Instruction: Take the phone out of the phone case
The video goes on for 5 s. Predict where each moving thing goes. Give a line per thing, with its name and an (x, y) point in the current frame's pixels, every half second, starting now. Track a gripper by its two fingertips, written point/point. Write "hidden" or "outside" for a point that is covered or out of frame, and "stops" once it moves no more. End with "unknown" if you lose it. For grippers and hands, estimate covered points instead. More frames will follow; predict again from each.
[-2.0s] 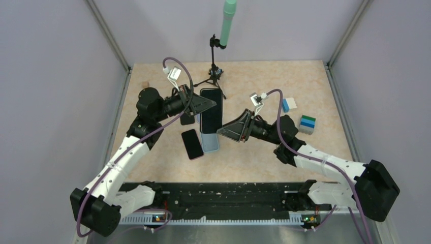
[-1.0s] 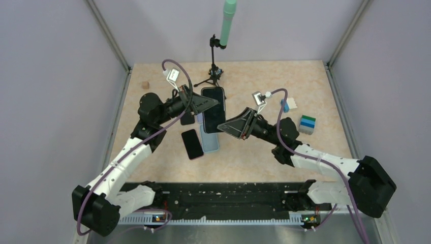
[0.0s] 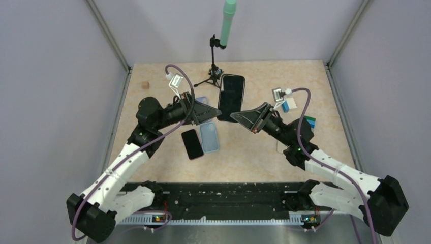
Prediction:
black phone: (231, 98) (233, 92) (233, 89) (233, 87) (232, 86) (233, 87) (234, 87) (234, 92) (235, 99) (243, 108) (248, 117)
black phone case: (231, 98) (233, 92) (233, 89) (233, 87) (232, 86) (233, 87) (234, 87) (230, 90) (225, 93) (221, 99) (226, 109)
robot's left gripper: (218, 109)/(221, 110) (218, 111)/(220, 113) (221, 111)/(222, 112) (223, 109)/(225, 110) (226, 107)/(228, 108) (228, 108)/(229, 108) (226, 105)/(228, 105) (228, 104)/(228, 104) (218, 103)/(219, 102) (218, 110)/(219, 109) (225, 116)/(226, 115)
robot's right gripper: (231, 113)/(231, 113) (233, 103)/(234, 103) (232, 102)/(232, 103) (232, 100)/(232, 100) (231, 99)/(231, 100) (232, 100)/(232, 100) (233, 100)/(232, 100) (232, 102)/(232, 103) (231, 114)/(231, 115) (248, 117)/(248, 117) (249, 126)/(249, 127)

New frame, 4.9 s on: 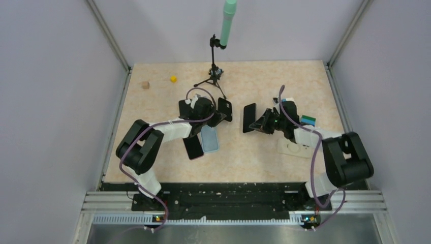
robot's left gripper: (224, 117)/(225, 116) (228, 118)/(229, 117) (225, 125)/(230, 118) (220, 124)/(230, 113) (202, 115)/(216, 108) (186, 116)/(202, 112) (183, 118)/(199, 113) (179, 117)/(194, 111) (174, 118)/(190, 111) stops
robot's right gripper: (250, 126)/(251, 127) (244, 121)/(245, 122) (244, 120)/(246, 123) (251, 116)/(262, 121) (280, 123)/(295, 129) (287, 130)/(295, 134) (285, 137)/(288, 138) (284, 141)/(288, 143) (288, 129)/(304, 142) (293, 135)/(302, 152) (290, 141)/(298, 158)

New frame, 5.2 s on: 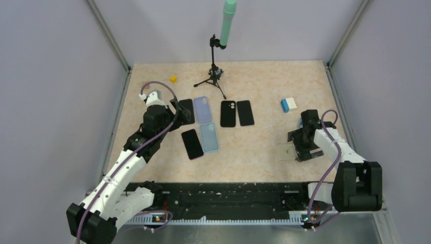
cream phone in clear case: (294, 152) (294, 152) (294, 152) (288, 150) (273, 146) (266, 143) (268, 143) (271, 145) (271, 145) (269, 145) (265, 144)
robot's right gripper: (290, 143)/(297, 159) (289, 144)/(295, 160) (290, 147)/(294, 160) (290, 147)/(294, 160) (271, 142)/(280, 153) (262, 144)/(265, 145) (264, 136)/(279, 145) (266, 138)/(281, 152) (266, 139)/(279, 151) (265, 141)/(278, 148) (255, 145)/(273, 145)

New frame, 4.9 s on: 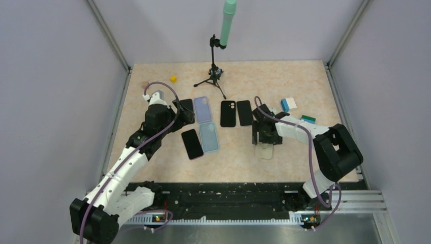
cream phone in clear case: (265, 144) (265, 144) (265, 144) (263, 145) (251, 143) (232, 139) (223, 139) (217, 141) (214, 138) (211, 135) hidden
robot's left gripper: (179, 121)/(193, 113) (179, 121)/(193, 114) (180, 121)/(194, 114) (183, 121)/(196, 114) (202, 127)/(213, 121) (215, 133)/(224, 125) (217, 132)/(223, 126) (217, 131)/(218, 131) (212, 122)/(213, 122) stops
robot's right gripper: (257, 144)/(273, 144) (255, 146)/(273, 150) (256, 147)/(273, 152) (256, 148)/(271, 150) (246, 147)/(260, 149) (227, 142)/(238, 144) (221, 145)/(231, 146) (218, 145)/(231, 144) (212, 146)/(228, 138) (210, 147)/(224, 139) (217, 142)/(220, 141)

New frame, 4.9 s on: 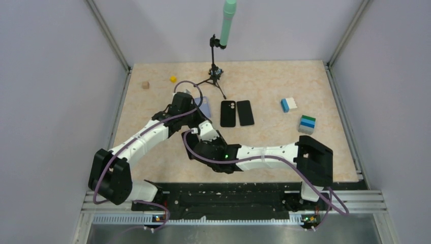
cream phone in clear case: hidden (213, 131) (229, 138) (227, 128) (225, 118) (220, 116) (219, 112) (219, 111) (216, 109) stops
robot's left gripper: (209, 123)/(210, 122) (205, 123)/(215, 114) (188, 114)/(199, 104) (194, 116)/(204, 109) (207, 113)/(215, 111) (216, 110)/(218, 110) (218, 107)/(218, 107) (218, 108)/(218, 107) (213, 104)/(213, 104) stops
robot's right gripper: (216, 143)/(221, 140) (221, 142)/(223, 141) (229, 141)/(231, 140) (239, 132)/(240, 131) (230, 126)/(231, 126) (226, 125)/(226, 125) (224, 121)/(224, 121) (223, 125)/(225, 124) (224, 131)/(227, 128) (216, 133)/(220, 129) (219, 126)/(222, 123)

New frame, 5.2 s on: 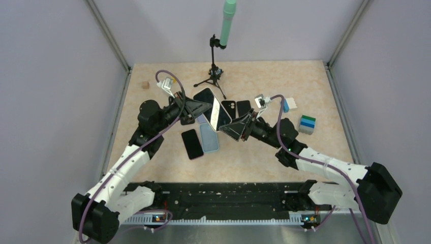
cream phone in clear case: (213, 109) (211, 110) (208, 108) (208, 109) (209, 112) (210, 112) (208, 114) (209, 118) (209, 120) (209, 118) (208, 117)
robot's left gripper: (211, 104)/(211, 104) (210, 105)/(210, 105) (207, 102)/(208, 101) (208, 103)/(208, 103) (207, 107)/(208, 106) (209, 106)/(210, 106) (208, 108)/(209, 108) (210, 113)/(211, 113) (211, 116)/(211, 116) (211, 114)/(211, 115) (210, 111)/(211, 111)
robot's right gripper: (219, 127)/(222, 123) (216, 128)/(219, 124) (210, 127)/(216, 122) (208, 128)/(217, 121) (204, 134)/(216, 123) (208, 141)/(220, 129) (224, 130)/(231, 125) (221, 136)/(223, 133) (219, 138)/(220, 137) (219, 137)/(219, 136) (219, 133)/(219, 132)

